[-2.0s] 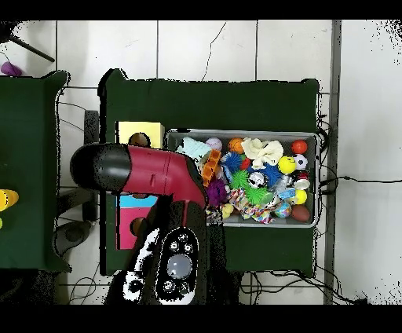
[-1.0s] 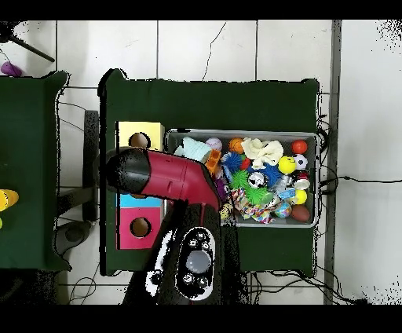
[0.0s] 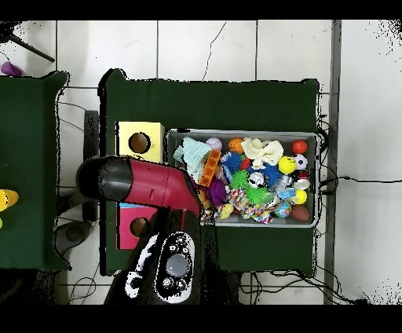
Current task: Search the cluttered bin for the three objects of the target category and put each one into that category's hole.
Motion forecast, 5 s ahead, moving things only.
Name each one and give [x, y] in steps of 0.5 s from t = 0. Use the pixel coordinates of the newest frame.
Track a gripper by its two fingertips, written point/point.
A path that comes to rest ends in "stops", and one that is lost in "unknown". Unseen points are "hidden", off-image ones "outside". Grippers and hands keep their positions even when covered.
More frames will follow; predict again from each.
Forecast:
gripper: [138, 166]/[139, 166] [133, 169]/[134, 169] [140, 172]/[141, 173] [148, 173]/[149, 173] [148, 172]/[148, 172] [148, 172]/[148, 172] [136, 168]/[149, 172] [137, 169]/[149, 172] [137, 170]/[149, 173] [139, 176]/[152, 180] [138, 185]/[151, 190]

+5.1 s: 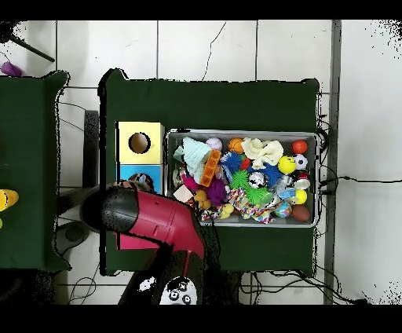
gripper: [138, 186]/[152, 191] [138, 186]/[152, 190] [146, 189]/[146, 189] [146, 189]/[146, 189] [146, 188]/[146, 188] [148, 186]/[148, 186] [148, 186]/[148, 186] [146, 185]/[146, 185] [143, 178]/[143, 178] [142, 175]/[142, 175] [143, 171]/[143, 171]

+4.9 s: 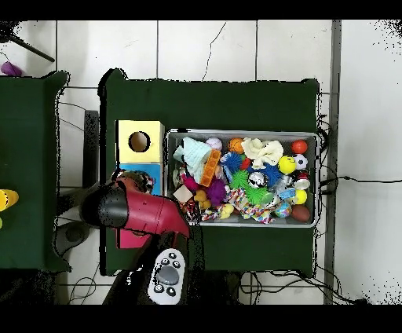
gripper: [143, 171]/[143, 171] [143, 172]/[143, 172] [138, 196]/[138, 196] [138, 217]/[138, 217] [177, 187]/[177, 187] [214, 181]/[214, 181] [212, 188]/[212, 188] [204, 187]/[204, 187] [208, 192]/[208, 192] [217, 192]/[217, 192] [225, 198]/[225, 198]

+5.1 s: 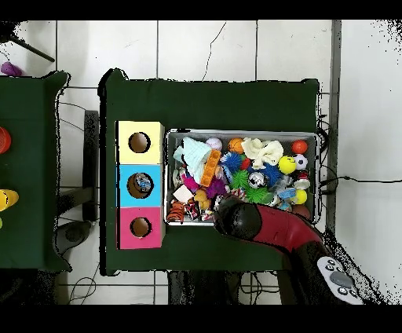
small blue-grey plush toy: [219, 173] [219, 173] [219, 173] [219, 174] [220, 174] [220, 174] [220, 174] [220, 174] [222, 175] [224, 172] [230, 165]
gripper: [226, 200]/[226, 200] [225, 200]/[225, 200] [218, 196]/[229, 199] [218, 193]/[230, 196] [220, 193]/[232, 196] [224, 185]/[236, 188] [221, 185]/[233, 188] [221, 183]/[230, 185] [227, 181]/[227, 181] [227, 180]/[227, 180] [225, 179]/[225, 179]

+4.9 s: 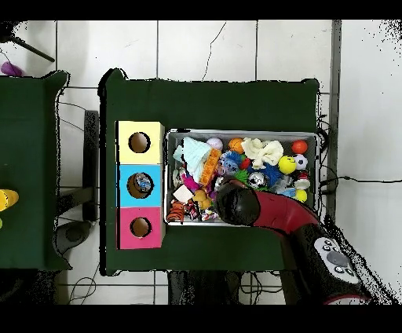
purple spiky ball: [217, 188] [215, 180] [214, 178] [217, 180] [223, 185] [221, 186] [220, 189] stops
gripper: [226, 178]/[226, 178] [218, 178]/[218, 178] [219, 177]/[219, 177] [212, 178]/[224, 180] [200, 181]/[213, 184] [207, 181]/[220, 184] [229, 173]/[241, 178] [232, 166]/[244, 170] [234, 158]/[246, 162] [234, 153]/[246, 157] [232, 152]/[242, 156]

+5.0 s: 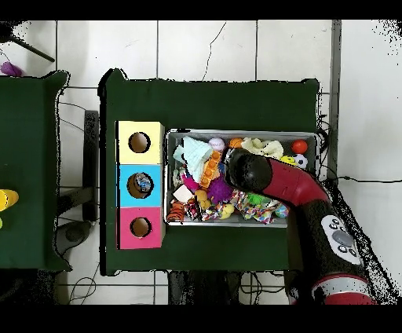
gripper: [232, 152]/[242, 156] [237, 154]/[237, 154] [237, 157]/[237, 157] [231, 155]/[242, 159] [230, 155]/[242, 159] [230, 160]/[241, 165] [236, 171]/[247, 176] [241, 173]/[249, 176] [242, 170]/[249, 172] [236, 172]/[244, 174] [219, 175]/[227, 177]

